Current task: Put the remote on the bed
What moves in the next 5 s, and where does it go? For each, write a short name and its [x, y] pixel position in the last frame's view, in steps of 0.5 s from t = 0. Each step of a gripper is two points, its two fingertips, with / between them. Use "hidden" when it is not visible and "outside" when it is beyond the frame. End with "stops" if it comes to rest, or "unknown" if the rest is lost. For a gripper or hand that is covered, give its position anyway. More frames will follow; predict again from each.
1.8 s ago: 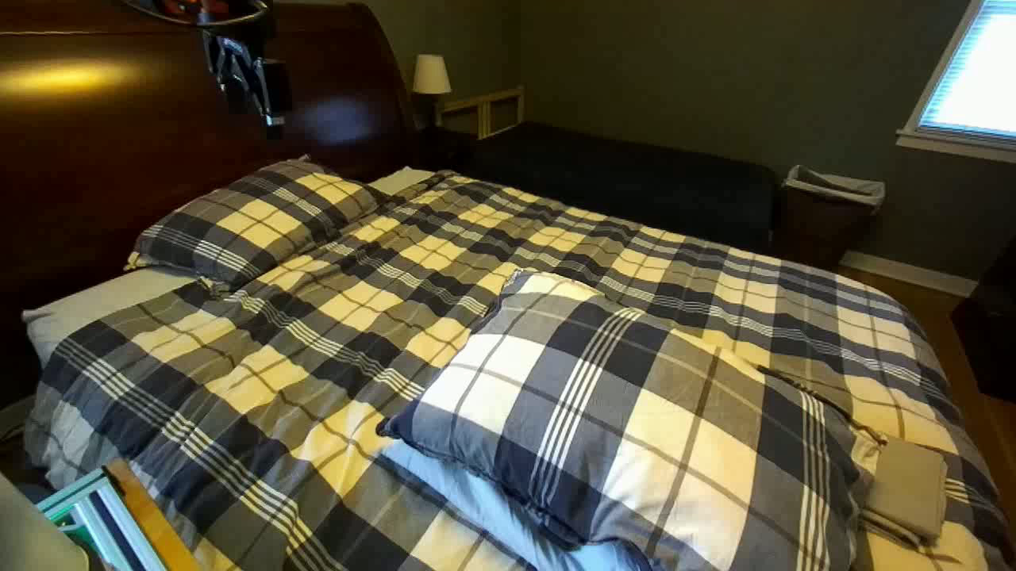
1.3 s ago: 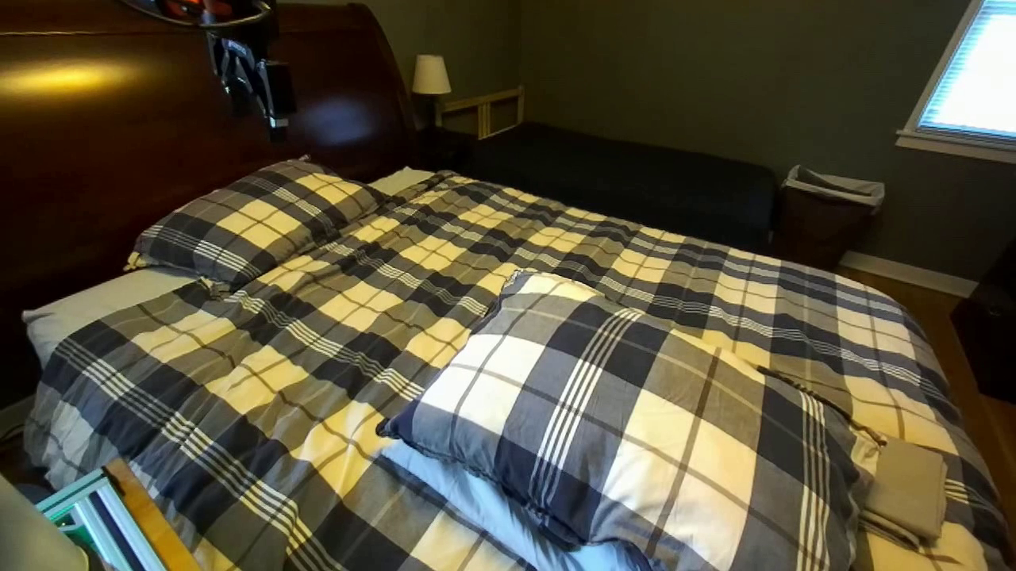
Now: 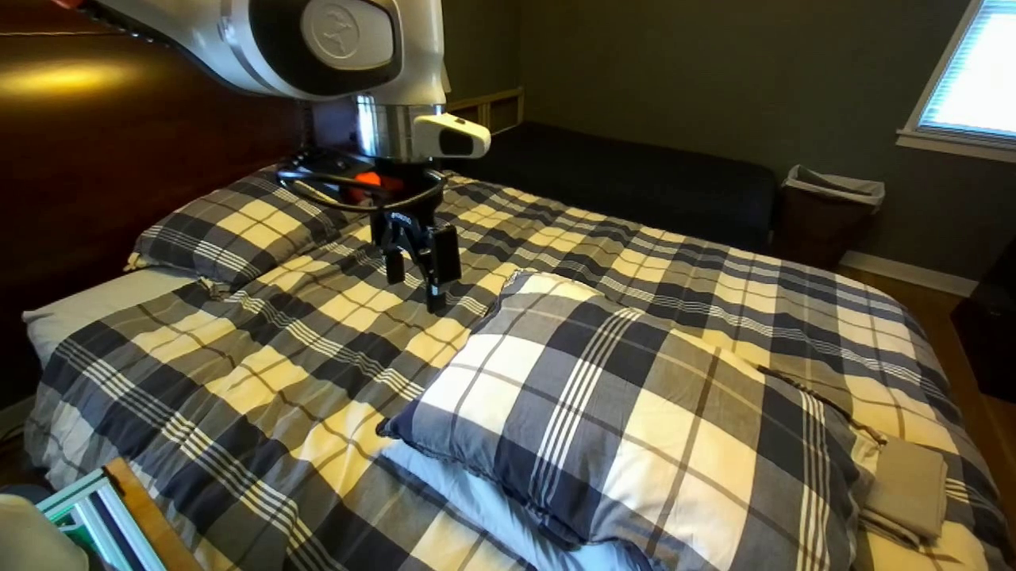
gripper: [439, 310]/[400, 285] [438, 310]/[398, 286] [463, 370]/[403, 350] [505, 439]/[437, 420] [536, 554]/[465, 513] outside/[488, 569] outside/[503, 556] outside/[522, 542] outside/[525, 542] [575, 559]/[524, 522] [582, 548]/[532, 515]

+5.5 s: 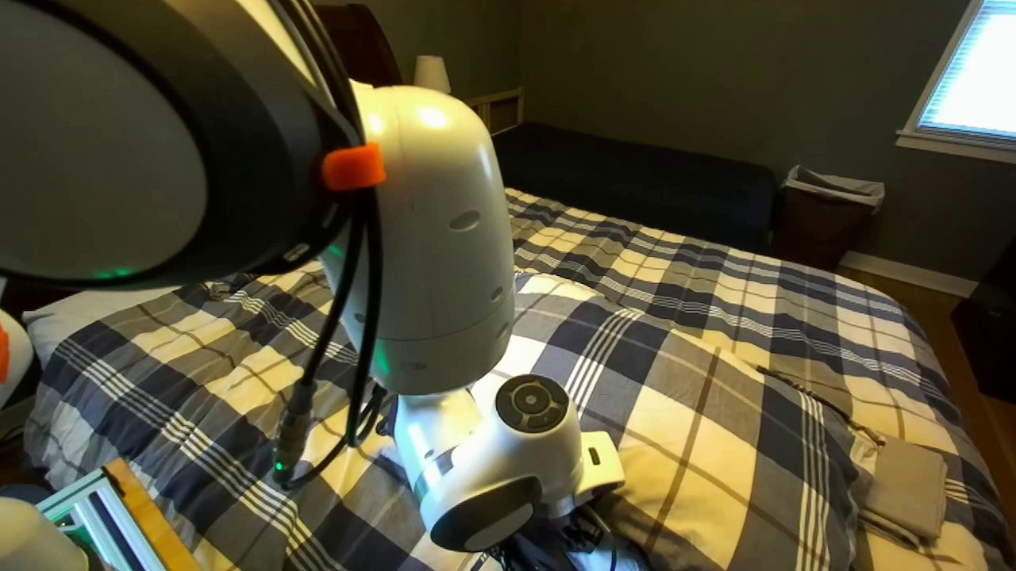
gripper: [575, 541]/[544, 521] [574, 541]/[544, 521] outside/[536, 551] outside/[516, 568] outside outside/[450, 569] outside/[431, 545] outside/[453, 536] outside/[508, 553] outside outside

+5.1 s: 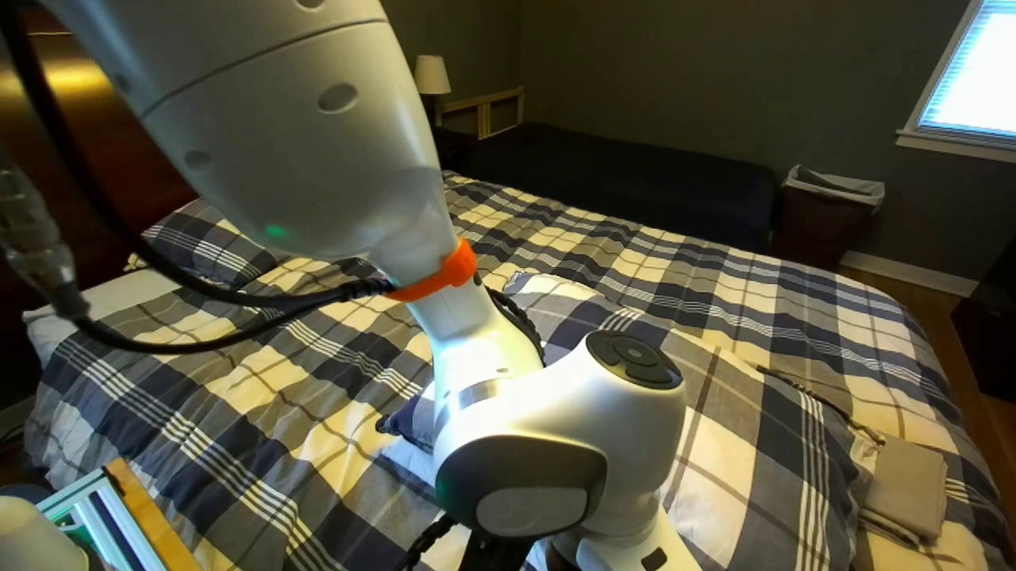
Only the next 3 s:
gripper: outside outside outside/[575, 559] outside/[604, 532] [638, 550]/[601, 469] [621, 505]/[562, 446] [605, 503]/[533, 454]

